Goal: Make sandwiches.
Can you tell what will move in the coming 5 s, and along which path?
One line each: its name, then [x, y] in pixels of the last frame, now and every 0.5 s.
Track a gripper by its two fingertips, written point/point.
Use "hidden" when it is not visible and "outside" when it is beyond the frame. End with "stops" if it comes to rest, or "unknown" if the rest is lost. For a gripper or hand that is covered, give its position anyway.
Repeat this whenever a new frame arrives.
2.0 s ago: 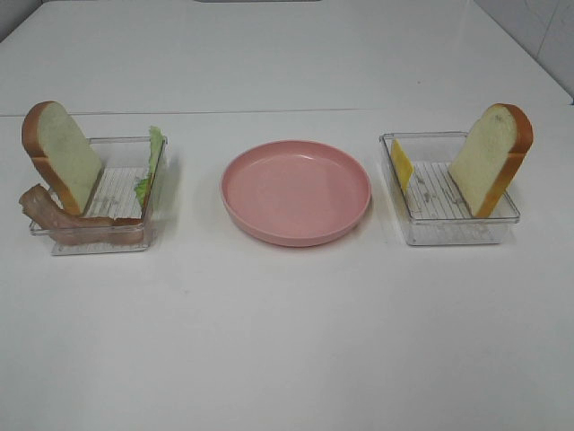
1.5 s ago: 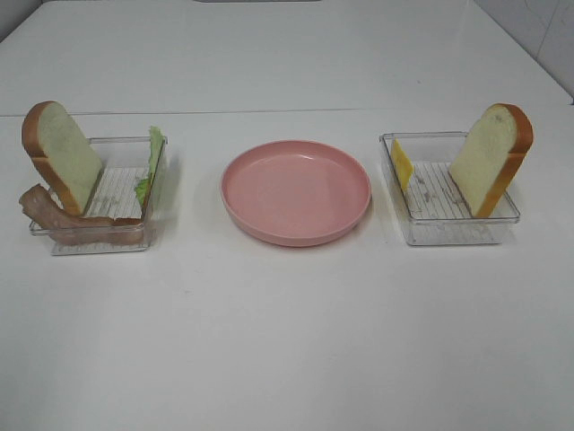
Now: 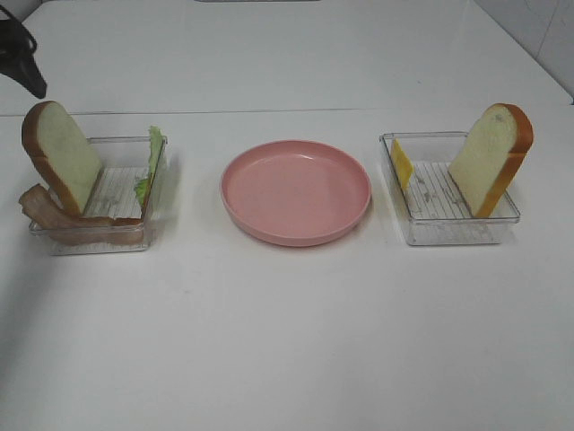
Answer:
white bread slice: [62, 157] [62, 157] [61, 159] [44, 77] [134, 52] [253, 47] [305, 118] [313, 165] [303, 186] [296, 188] [297, 190]
black robot gripper: [0, 108]/[42, 98] [16, 143]/[86, 131] [34, 149]/[74, 145] [28, 61]/[48, 60] [122, 32]/[139, 30] [244, 22]/[259, 20] [296, 102]/[310, 100] [302, 150]/[317, 146] [267, 174]/[320, 170] [245, 170]/[319, 168] [234, 129]/[307, 130]

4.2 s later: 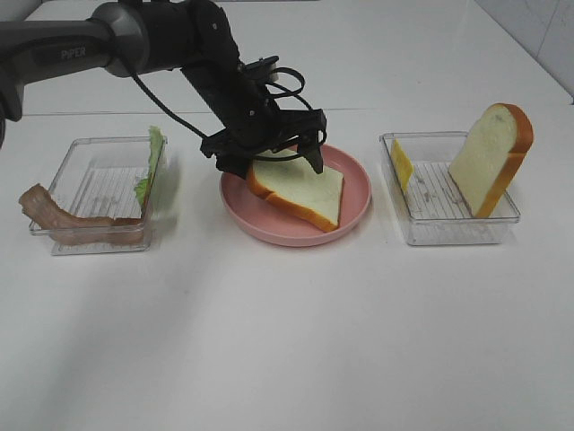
green lettuce leaf: [151, 166] [151, 166] [151, 166] [151, 166] [151, 166] [151, 166] [151, 166] [151, 166] [151, 166] [149, 166] [147, 148]
black robot gripper: [242, 178]/[320, 173] [248, 164]/[317, 165] [225, 105]/[300, 107] [203, 46]/[282, 48] [149, 39]/[230, 42] [87, 86]/[169, 89] [91, 110]/[172, 113] [105, 142]/[182, 144] [117, 159]/[186, 159] [137, 159]/[160, 160] [141, 138]/[148, 140]

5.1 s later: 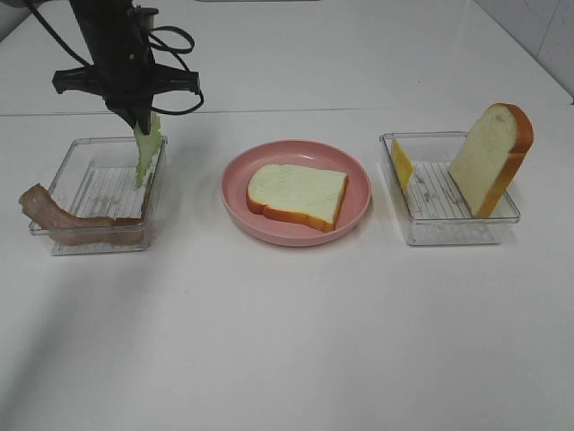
green lettuce leaf: [147, 144] [196, 54] [295, 102] [334, 160] [312, 178] [307, 182] [302, 186] stops
black robot gripper: [141, 133]/[147, 135] [190, 42]/[196, 42] [291, 91]/[297, 90] [332, 147]/[337, 145] [298, 168]/[303, 166] [277, 142]/[311, 140] [257, 116]/[318, 114] [235, 66]/[313, 65] [198, 53]/[282, 58] [116, 91]/[194, 99] [19, 141]/[72, 144]

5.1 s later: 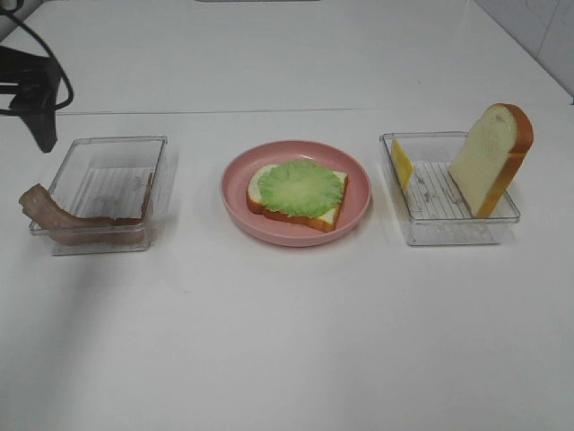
bacon strip: [64, 221] [64, 221] [64, 221] [64, 221] [64, 221] [64, 221] [65, 223] [41, 176] [81, 94] [183, 51] [267, 99]
black robot gripper: [0, 151]/[48, 153] [0, 163]/[43, 159] [0, 196]/[68, 187] [0, 204]/[80, 192] [8, 209]/[78, 199] [30, 208]/[58, 205] [39, 213]/[46, 212] [27, 162]/[34, 160] [73, 81]/[80, 80] [177, 36]/[183, 34] [264, 82]/[270, 80]

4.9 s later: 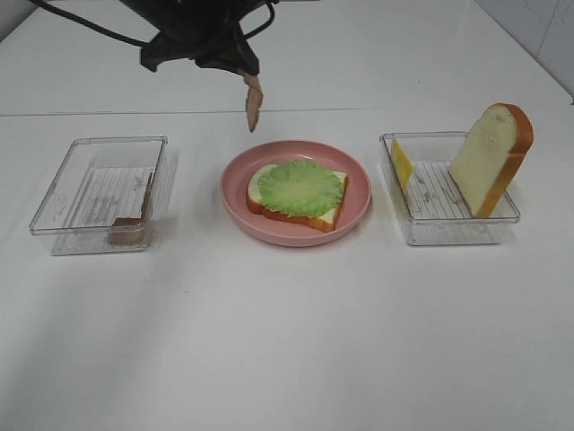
bacon strip: [252, 93] [324, 122] [330, 151] [309, 166] [305, 167] [301, 172] [298, 176] stops
black robot gripper: [250, 75]/[257, 74] [318, 108]/[324, 105] [316, 136]/[322, 134] [286, 153]/[292, 151] [280, 155]/[286, 154] [261, 159]/[297, 146] [218, 130]/[276, 124] [177, 101]/[248, 104] [145, 121]/[221, 126] [125, 163]/[203, 168] [131, 195]/[201, 197]

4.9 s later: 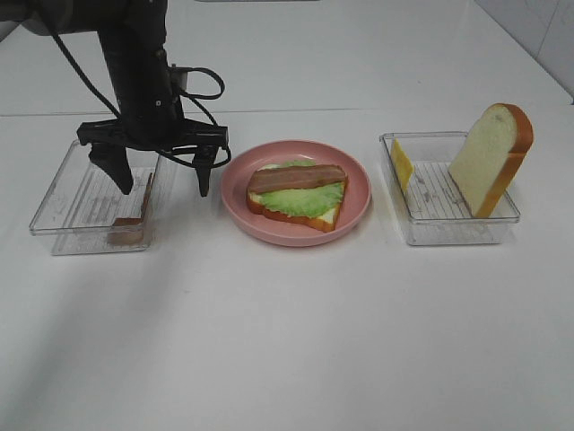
bacon strip: [135, 217] [139, 216] [142, 215] [137, 215] [136, 217] [134, 218] [149, 186] [198, 92] [295, 111] [320, 170] [322, 196]
black robot gripper: [126, 194]/[204, 197] [150, 197]/[193, 199] [165, 197]/[184, 198] [135, 183]/[202, 183] [138, 197]/[176, 198] [141, 208]/[152, 209] [154, 172]/[160, 172] [195, 78]/[201, 77] [288, 99]/[294, 97] [310, 164]/[317, 161] [303, 188]/[309, 186]

